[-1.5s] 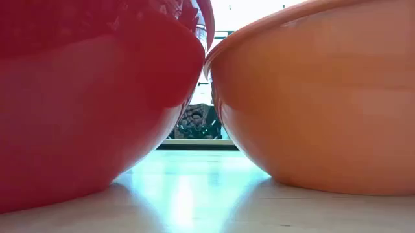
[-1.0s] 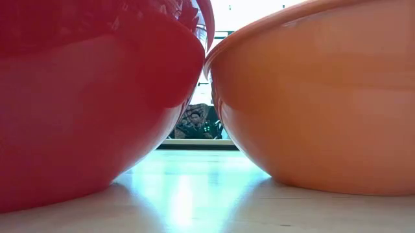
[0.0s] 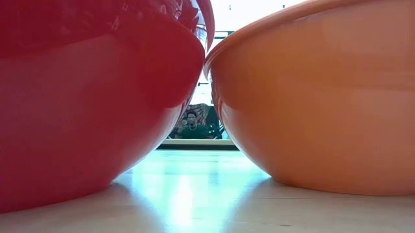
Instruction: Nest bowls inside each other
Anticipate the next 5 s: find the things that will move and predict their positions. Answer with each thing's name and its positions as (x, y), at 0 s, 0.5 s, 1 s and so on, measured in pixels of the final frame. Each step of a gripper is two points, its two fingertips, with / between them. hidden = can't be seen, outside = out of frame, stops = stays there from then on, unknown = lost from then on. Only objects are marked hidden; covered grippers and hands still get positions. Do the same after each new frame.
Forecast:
orange bowl: (337, 97) (337, 97) (337, 97) (337, 97) (337, 97) (337, 97) (337, 97) (335, 98) (330, 112) (298, 24) hidden
black robot gripper: outside outside outside outside outside outside (305, 84)/(314, 81) (304, 100)/(310, 99) (299, 99)/(303, 99) outside outside

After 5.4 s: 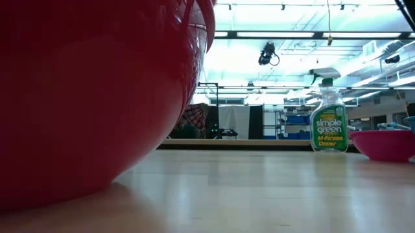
large red bowl: (81, 94) (96, 94) (116, 94) (123, 94) (122, 94) (122, 94) (122, 94) (122, 94) (123, 94) (123, 94) (129, 94)

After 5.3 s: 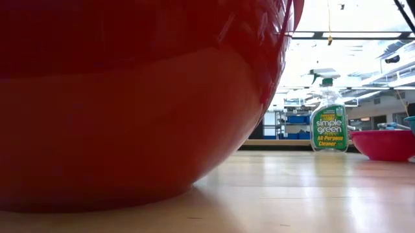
teal bowl: (414, 129) (414, 129) (414, 129) (413, 130) (401, 119) (365, 65) (351, 47) (330, 40) (301, 30) hidden hidden
small pink bowl: (387, 144) (387, 144) (387, 144) (386, 144) (379, 144) (373, 144) stops
black robot gripper: outside outside outside outside outside (363, 50)/(367, 52) (344, 31)/(348, 32) (342, 30)/(346, 32) outside outside outside

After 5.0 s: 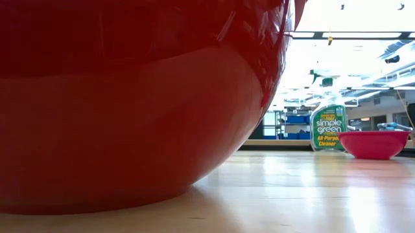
large red bowl: (136, 95) (136, 95) (136, 95) (136, 95) (136, 95) (136, 95) (136, 95) (133, 95) (128, 94) (124, 93) (124, 93)
small pink bowl: (373, 144) (373, 144) (373, 144) (373, 144) (373, 144) (366, 140) (304, 88) hidden hidden hidden hidden
black robot gripper: outside outside outside (348, 90)/(359, 96) (373, 131)/(381, 139) (369, 146)/(373, 149) outside outside outside outside outside

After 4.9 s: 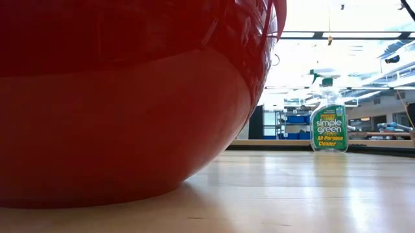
black robot gripper: outside outside (313, 57)/(312, 65) (317, 62)/(315, 69) (323, 69)/(321, 76) (319, 58)/(317, 63) (316, 70)/(317, 74) stops

